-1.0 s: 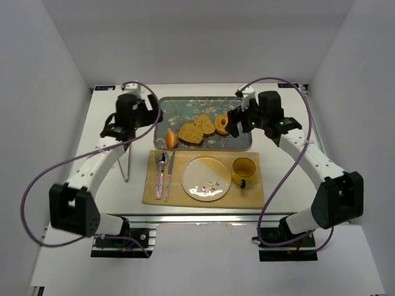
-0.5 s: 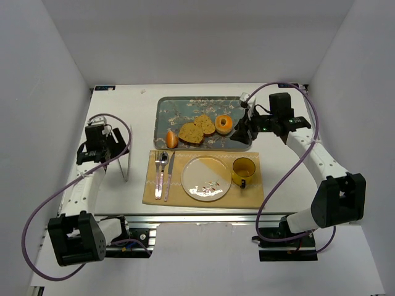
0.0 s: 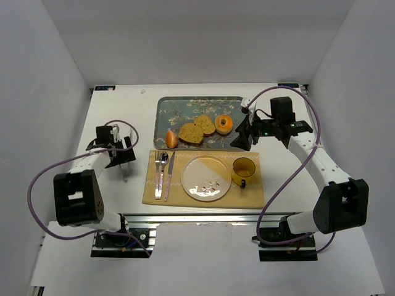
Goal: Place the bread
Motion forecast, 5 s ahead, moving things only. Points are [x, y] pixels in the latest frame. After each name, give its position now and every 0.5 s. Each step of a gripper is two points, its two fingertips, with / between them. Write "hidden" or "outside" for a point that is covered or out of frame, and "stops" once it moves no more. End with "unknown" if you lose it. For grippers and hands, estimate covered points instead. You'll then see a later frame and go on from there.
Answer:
metal tongs: [123, 152] [123, 152] [132, 147] [164, 129] [168, 129] [168, 134] [169, 134] [169, 134] [169, 159] [172, 168] [173, 151]
larger bread slice: [191, 134] [191, 134] [191, 134] [191, 134] [191, 134] [191, 134] [193, 133] [198, 131] [204, 154] [207, 171] [207, 174]
robot's left gripper: [115, 164]/[133, 159] [117, 161]/[130, 158] [124, 158]/[126, 157] [159, 136]/[165, 134] [162, 130]/[170, 129] [162, 139]/[169, 139] [165, 140]/[169, 140] [167, 134]/[169, 134] [166, 166]/[167, 166] [169, 177]/[173, 177] [166, 157]/[172, 157]
robot's right gripper: [230, 144]/[236, 130] [231, 143]/[237, 130] [232, 142]/[239, 129] [234, 141]/[241, 128] [237, 141]/[244, 128] stops

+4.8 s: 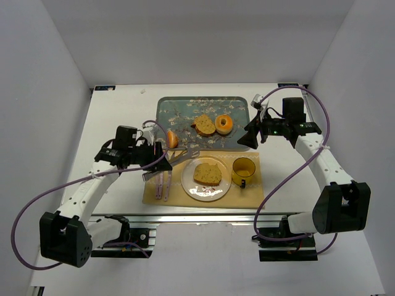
metal tongs: [172, 163] [174, 134] [176, 128] [177, 129] [177, 130] [177, 125] [176, 154] [176, 175] [173, 167] [150, 153] [122, 147]
smaller bread slice: [204, 125] [204, 125] [205, 125] [205, 125] [205, 125] [207, 116] [209, 145] [211, 170] [212, 173] stops
robot's left gripper: [166, 168]/[172, 168] [170, 139]/[175, 138] [173, 134]/[179, 133] [175, 135]/[180, 134] [177, 136]/[179, 135] [178, 129]/[180, 128] [172, 166]/[174, 166] [172, 182]/[176, 182] [168, 174]/[175, 174] [139, 145]/[141, 145] [121, 156]/[129, 155]

